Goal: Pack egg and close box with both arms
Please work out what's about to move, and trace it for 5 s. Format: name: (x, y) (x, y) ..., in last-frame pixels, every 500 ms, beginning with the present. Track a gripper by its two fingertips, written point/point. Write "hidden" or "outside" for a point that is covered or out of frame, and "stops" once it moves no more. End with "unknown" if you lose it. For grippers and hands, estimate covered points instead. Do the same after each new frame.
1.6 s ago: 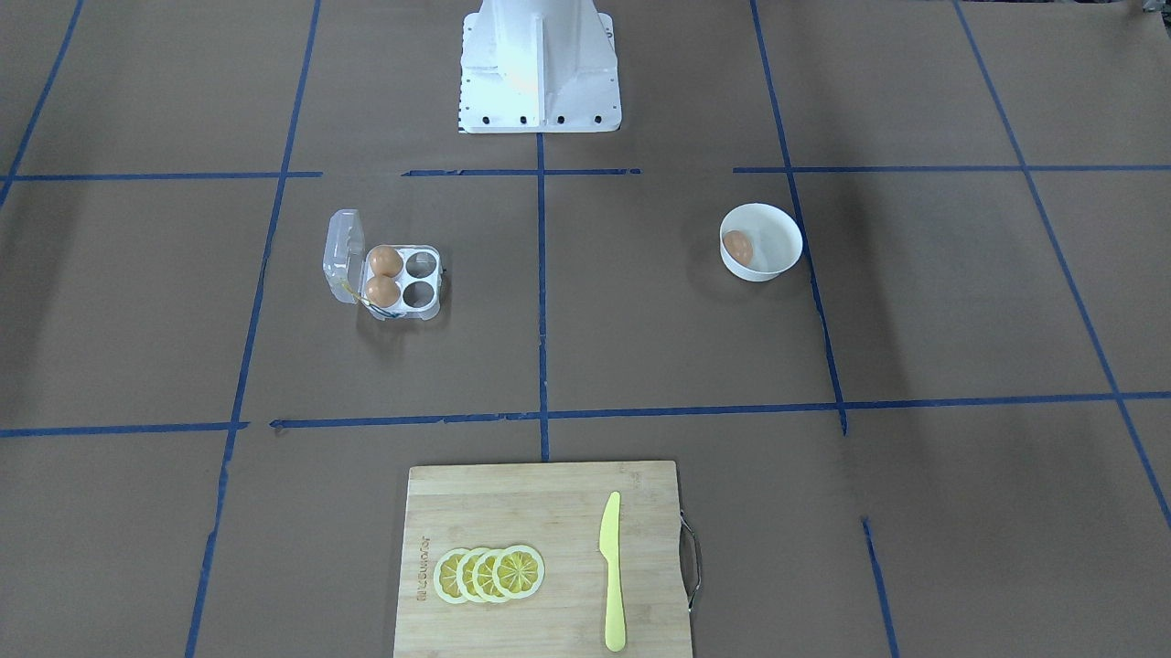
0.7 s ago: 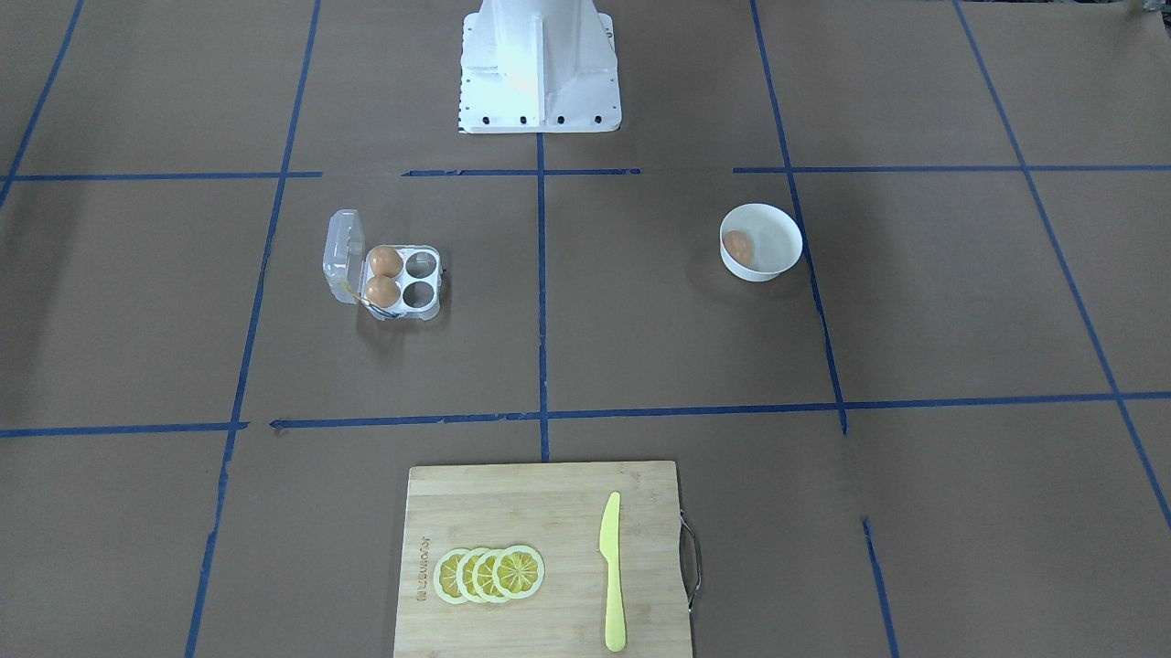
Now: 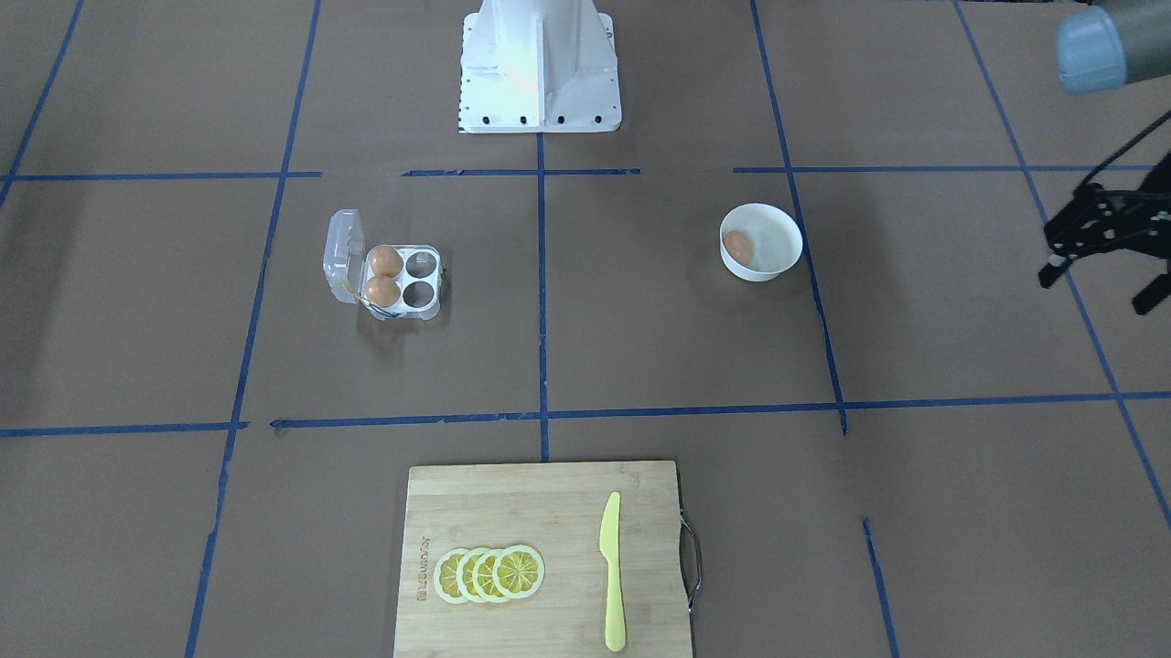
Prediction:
robot's left gripper: (1137, 310)/(1048, 285) (930, 237)/(862, 228) (816, 204)/(761, 210) (783, 226)/(734, 237) (778, 233)/(732, 243) (781, 239)/(735, 248) (775, 241)/(730, 250) (772, 243)/(729, 251) (768, 245)/(731, 252) stops

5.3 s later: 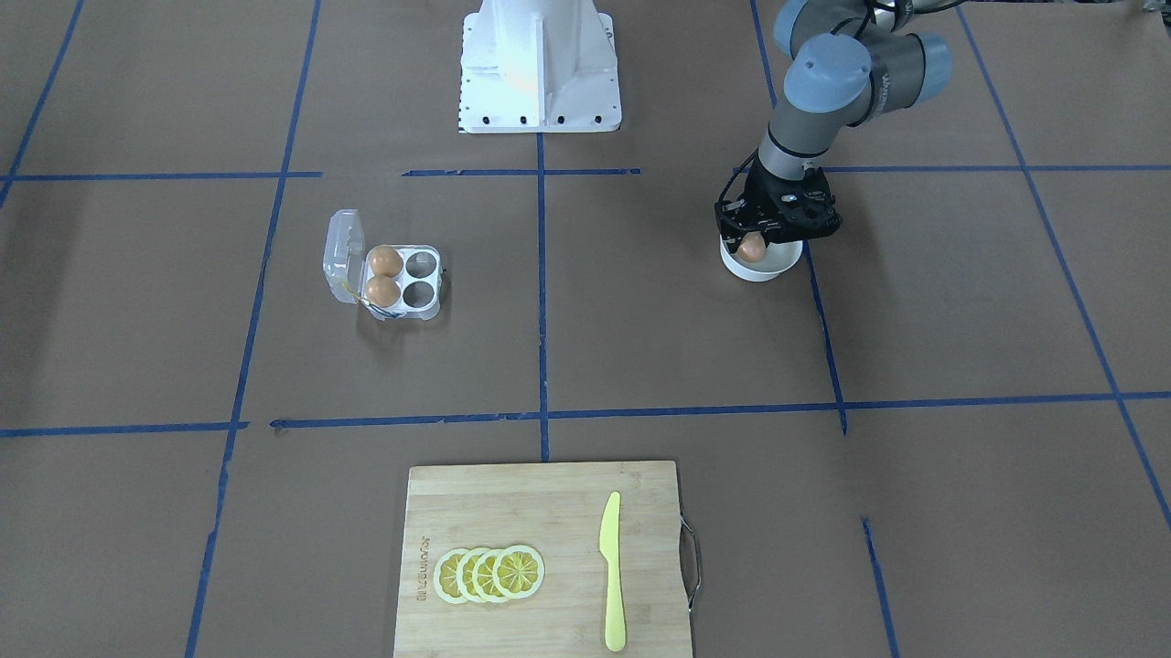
brown egg: (752, 245) (745, 239) (727, 235) (598, 243) (469, 251) (421, 263) (418, 277) (416, 291) stops
robot's left gripper: (760, 248)/(733, 252) (792, 240)/(764, 244) (731, 241)/(700, 242) (570, 263)/(539, 258) (450, 256)/(419, 248) (427, 273)/(396, 265) (439, 270)/(376, 251) (484, 256)/(419, 237) (585, 231)/(513, 218) (718, 263)/(636, 255) (812, 288)/(726, 278)
robot's right gripper: outside outside outside outside outside outside outside outside (44, 277)/outside (185, 259)/(185, 259) (333, 261)/(333, 261)

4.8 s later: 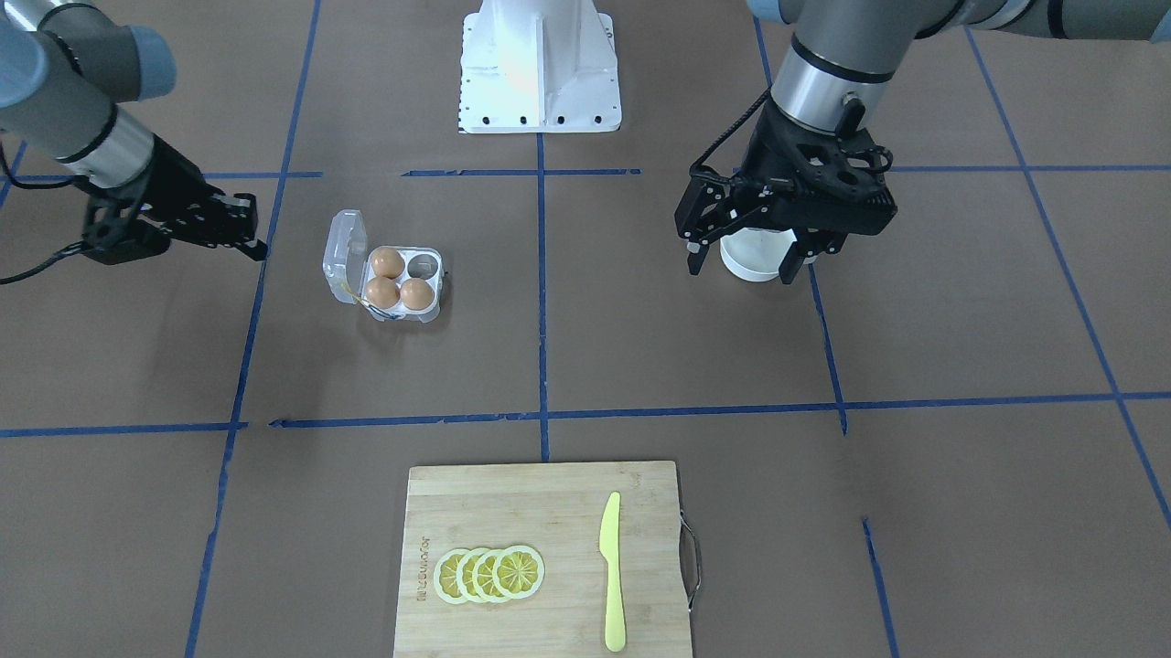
robot's left gripper: (780, 280)/(696, 270) (834, 294)/(748, 284) (881, 305)/(795, 295) (1077, 322)/(981, 307) outside outside outside outside stops
robot's right gripper: (265, 256)/(265, 256) (391, 271)/(391, 271) (467, 261)/(459, 263) (416, 271)/(357, 275) (166, 296)/(74, 306) outside outside outside outside stops

